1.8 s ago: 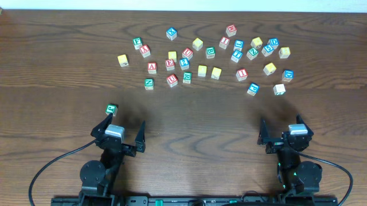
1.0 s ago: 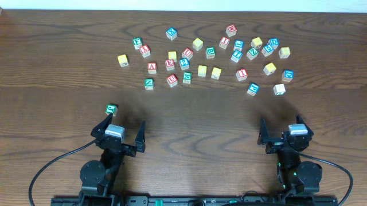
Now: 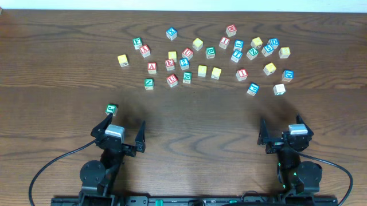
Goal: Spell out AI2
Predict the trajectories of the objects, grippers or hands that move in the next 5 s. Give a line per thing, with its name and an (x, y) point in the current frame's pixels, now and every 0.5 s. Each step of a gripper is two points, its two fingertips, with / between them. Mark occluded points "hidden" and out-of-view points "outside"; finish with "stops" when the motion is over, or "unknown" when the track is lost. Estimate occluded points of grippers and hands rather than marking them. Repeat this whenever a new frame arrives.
robot's left gripper: (113, 115)/(142, 121) (113, 115)/(142, 121) (94, 89)/(128, 90) (120, 74)/(149, 74) (122, 73)/(150, 72) (115, 56)/(144, 52) (135, 61)/(162, 60) (133, 60)/(160, 59) (137, 65)/(163, 65) (135, 61)/(160, 61) (136, 70)/(160, 70)

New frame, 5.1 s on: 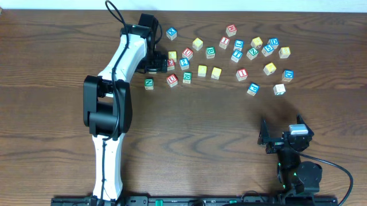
robot's left gripper: (136, 70)/(160, 70) (138, 69)/(160, 68) (138, 68)/(160, 68) (138, 68)/(160, 67) (139, 69)/(159, 69) (146, 69)/(152, 69) (146, 69)/(152, 69) (132, 48)/(139, 48) (119, 79)/(128, 79) (135, 113)/(142, 112) (157, 119)/(164, 119)

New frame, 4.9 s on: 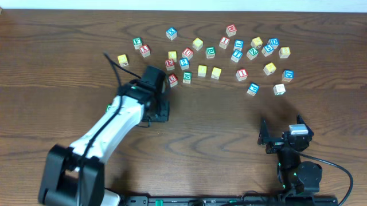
robot's left gripper: (155, 116)/(162, 116) (161, 113)/(167, 113) (156, 110)/(163, 110) (158, 108)/(164, 108) (158, 110)/(164, 110) (158, 110)/(165, 110) (158, 112)/(164, 112) (160, 111)/(166, 111) (158, 112)/(168, 112) (157, 111)/(169, 111) (157, 104)/(173, 105)

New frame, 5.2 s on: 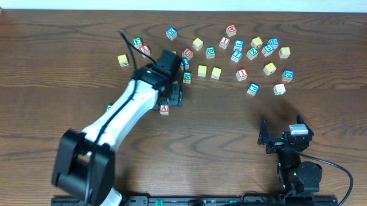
robot's left gripper: (154, 95)/(175, 97) (135, 82)/(163, 83) (129, 81)/(158, 81) (142, 61)/(171, 60) (174, 50)/(201, 47) (169, 54)/(195, 47) (176, 55)/(200, 48) (177, 60)/(200, 54) (173, 59)/(195, 52) (175, 68)/(196, 61) (176, 67)/(195, 61)

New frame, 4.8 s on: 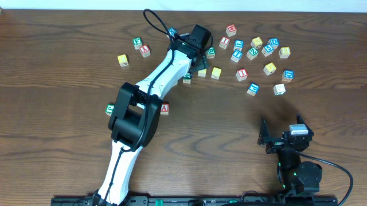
robot's left gripper: (175, 67)/(196, 61) (175, 67)/(194, 61) (172, 67)/(189, 60) (174, 66)/(191, 60) (176, 67)/(191, 61) (176, 66)/(190, 61) (175, 67)/(190, 62) (177, 68)/(190, 63) (178, 67)/(190, 63) stops

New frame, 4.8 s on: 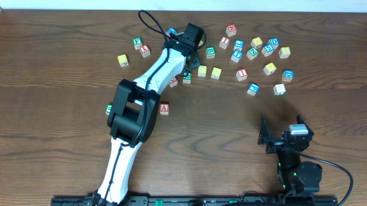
robot's left gripper: (178, 65)/(189, 61) (179, 64)/(187, 62) (180, 64)/(186, 62) (180, 64)/(186, 62) (180, 64)/(186, 62) (180, 64)/(185, 63) (178, 44)/(185, 43) (170, 56)/(178, 55) (185, 71)/(192, 72) (187, 93)/(195, 94) (189, 98)/(197, 98)

